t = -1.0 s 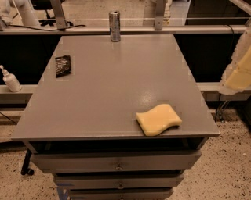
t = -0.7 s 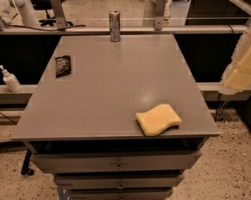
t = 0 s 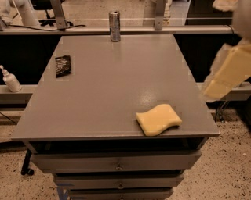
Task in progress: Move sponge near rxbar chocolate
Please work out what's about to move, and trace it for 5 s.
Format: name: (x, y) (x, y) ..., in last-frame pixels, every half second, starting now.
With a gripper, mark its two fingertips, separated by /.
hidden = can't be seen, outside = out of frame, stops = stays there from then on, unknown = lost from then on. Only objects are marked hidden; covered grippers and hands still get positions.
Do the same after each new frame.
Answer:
yellow sponge: (159, 120) (159, 120) (159, 120) (159, 120) (159, 120) (159, 117) (160, 115) (160, 114) (162, 105) (155, 75) (148, 60)
robot gripper with yellow fingers: (205, 98)/(215, 5) (177, 113)/(192, 40) (166, 125)/(180, 65) (166, 140)/(180, 83) (163, 146)/(178, 93) (162, 131)/(171, 100) (162, 125)/(169, 104) (163, 121)/(168, 105) (163, 106)/(167, 98) (157, 75)/(161, 67) (150, 60)/(153, 52)

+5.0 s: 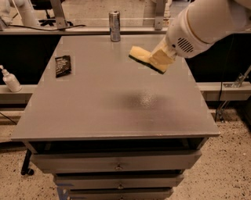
yellow sponge: (148, 60) (124, 61) (100, 62) (90, 60) (85, 55) (84, 60) (83, 65) (83, 67) stops
robot gripper with yellow fingers: (150, 60)/(153, 52) (125, 62)/(128, 53) (100, 63)/(103, 54) (89, 60)/(91, 52) (84, 56)/(86, 48) (83, 60)/(85, 52) (82, 64)/(84, 56) (81, 71)/(84, 56) (81, 82)/(87, 50) (84, 80)/(92, 44) (91, 75)/(104, 34)

